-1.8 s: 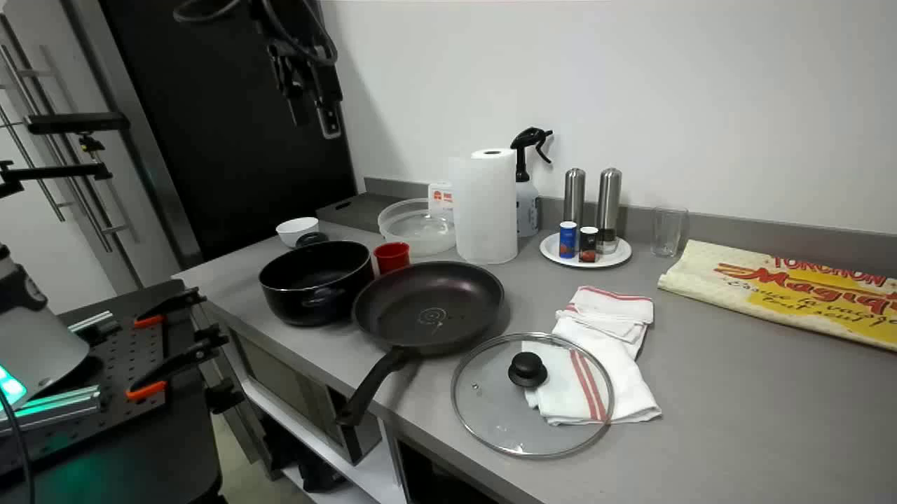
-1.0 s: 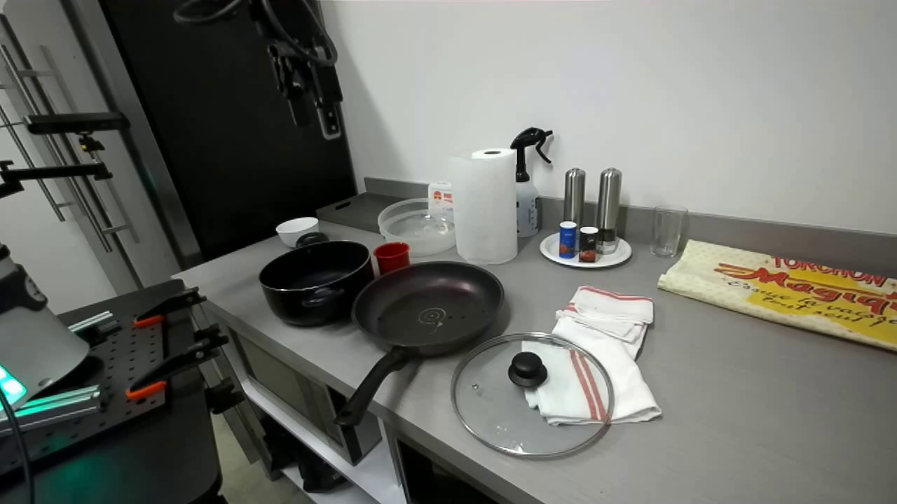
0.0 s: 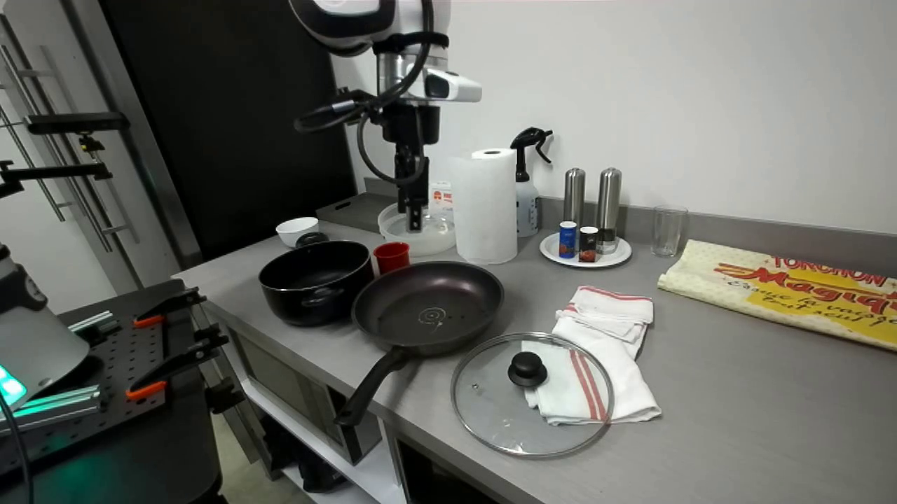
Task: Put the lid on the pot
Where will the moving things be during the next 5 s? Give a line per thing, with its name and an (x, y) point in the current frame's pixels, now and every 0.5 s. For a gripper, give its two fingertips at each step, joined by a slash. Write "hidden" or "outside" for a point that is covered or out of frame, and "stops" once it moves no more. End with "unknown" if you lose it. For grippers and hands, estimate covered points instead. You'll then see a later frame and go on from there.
glass lid with black knob: (531, 393) (531, 393) (531, 393) (531, 393) (531, 393) (531, 393) (533, 395) (535, 392) (553, 374) (562, 343) (541, 305)
gripper: (414, 230)/(404, 213) (450, 275)/(447, 253) (468, 315)/(472, 288) (484, 343)/(493, 316) (501, 369)/(512, 340) (510, 388)/(523, 358) (518, 387)/(529, 362) (524, 377)/(531, 361) (535, 368)/(542, 351) (551, 331)/(554, 315) (532, 293)/(531, 280)

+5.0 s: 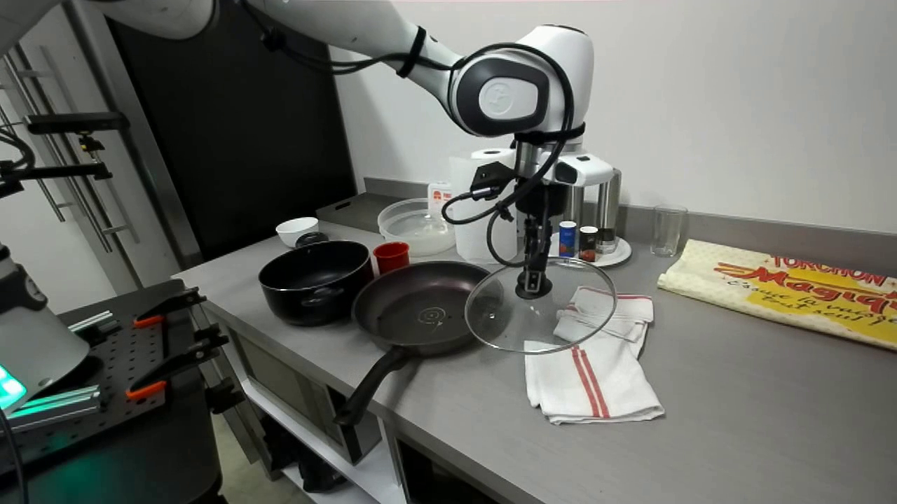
glass lid with black knob: (541, 305) (513, 275) (482, 258) (451, 243) (432, 242) (413, 240) (395, 238) (381, 240) (368, 242) (364, 243) (362, 253)
gripper: (532, 293)/(531, 280) (509, 260)/(504, 250) (482, 235)/(474, 229) (453, 227)/(443, 225) (433, 226)/(421, 226) (416, 219)/(403, 221) (400, 220)/(386, 221) (384, 222)/(369, 224) (372, 226)/(357, 228) (372, 226)/(357, 228) (371, 236)/(355, 238)

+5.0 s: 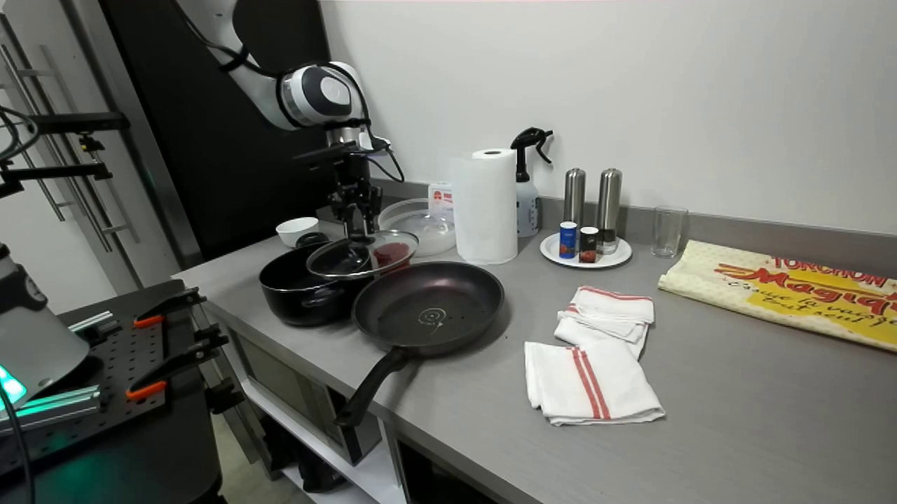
glass lid with black knob: (362, 253) (356, 242) (348, 244) (340, 248) (328, 251) (316, 255) (310, 260) (312, 260) (315, 263) stops
gripper: (371, 236)/(355, 238) (365, 224)/(349, 226) (354, 227)/(337, 229) (351, 231)/(333, 235) (339, 233)/(321, 238) (327, 235)/(308, 241) (320, 241)/(300, 246) (321, 241)/(302, 246) (325, 243)/(305, 248) stops

